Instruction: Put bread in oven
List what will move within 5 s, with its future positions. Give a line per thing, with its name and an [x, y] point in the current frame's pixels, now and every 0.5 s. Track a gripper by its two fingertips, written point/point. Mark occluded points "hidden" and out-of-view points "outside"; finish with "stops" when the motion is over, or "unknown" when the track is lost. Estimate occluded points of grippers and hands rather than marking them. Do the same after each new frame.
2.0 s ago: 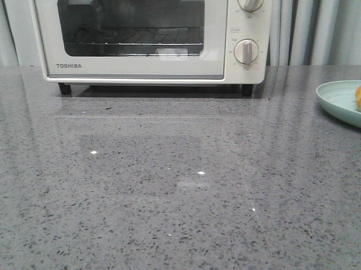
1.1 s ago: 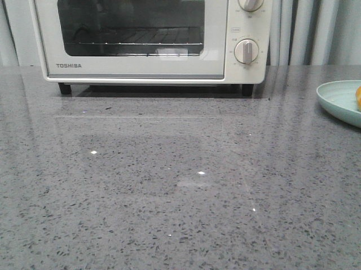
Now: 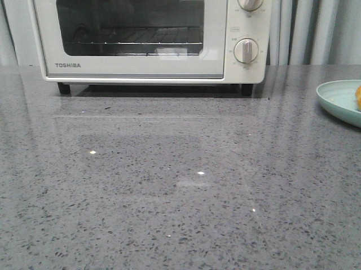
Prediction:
oven door with glass window: [132, 38] [132, 38] [132, 38] [132, 38] [132, 38] [132, 38] [131, 37] [127, 53] [122, 91] [121, 99] [121, 99]

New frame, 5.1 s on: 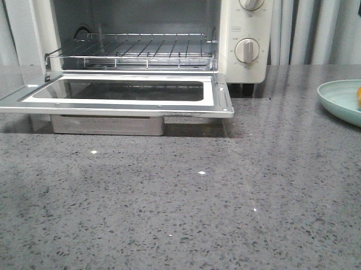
golden croissant: [359, 97] [359, 97] [360, 94] [344, 45] [265, 36] [186, 27] [135, 27] [133, 35] [139, 32] [143, 32] [145, 34]
right gripper: outside outside outside outside outside outside [138, 19]/[148, 14] [132, 30]/[144, 23] [133, 34]/[146, 24] [136, 34]/[149, 22] [141, 28]/[151, 15]

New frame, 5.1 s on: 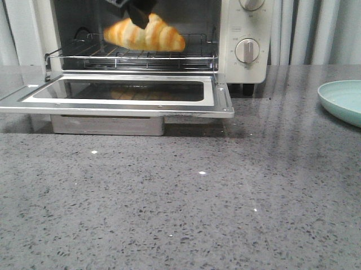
right gripper: [142, 27]/[151, 13] [139, 12]/[146, 5] outside outside outside outside outside outside outside outside outside

